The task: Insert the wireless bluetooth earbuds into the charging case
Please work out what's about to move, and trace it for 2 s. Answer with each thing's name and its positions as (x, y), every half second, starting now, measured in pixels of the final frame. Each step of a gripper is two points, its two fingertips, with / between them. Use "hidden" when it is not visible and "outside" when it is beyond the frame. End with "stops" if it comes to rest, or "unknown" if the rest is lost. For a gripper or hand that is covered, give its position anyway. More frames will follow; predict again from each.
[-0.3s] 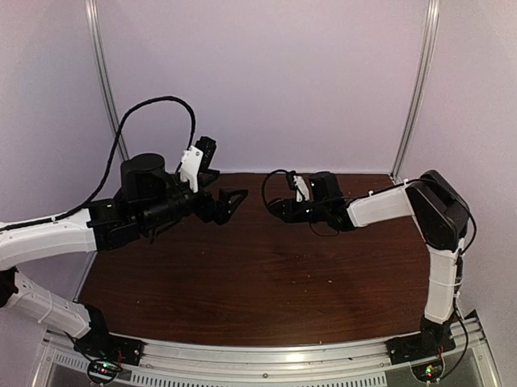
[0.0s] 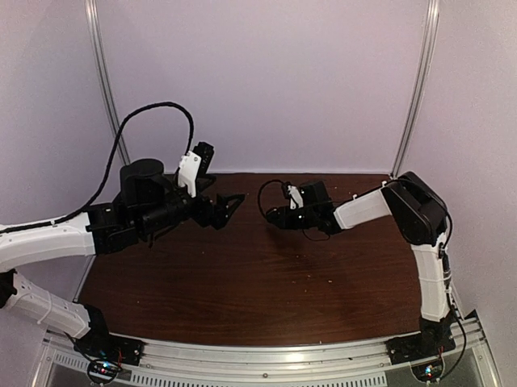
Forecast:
robot's left gripper: (215, 178)/(243, 196) (213, 180)/(241, 197) (211, 180)/(240, 196) (194, 165)/(222, 170) (169, 188)/(193, 186)
robot's right gripper: (271, 218)/(276, 219) (276, 217)/(285, 218) (288, 205)/(301, 207) (307, 164)/(330, 166) (344, 179)/(369, 182)

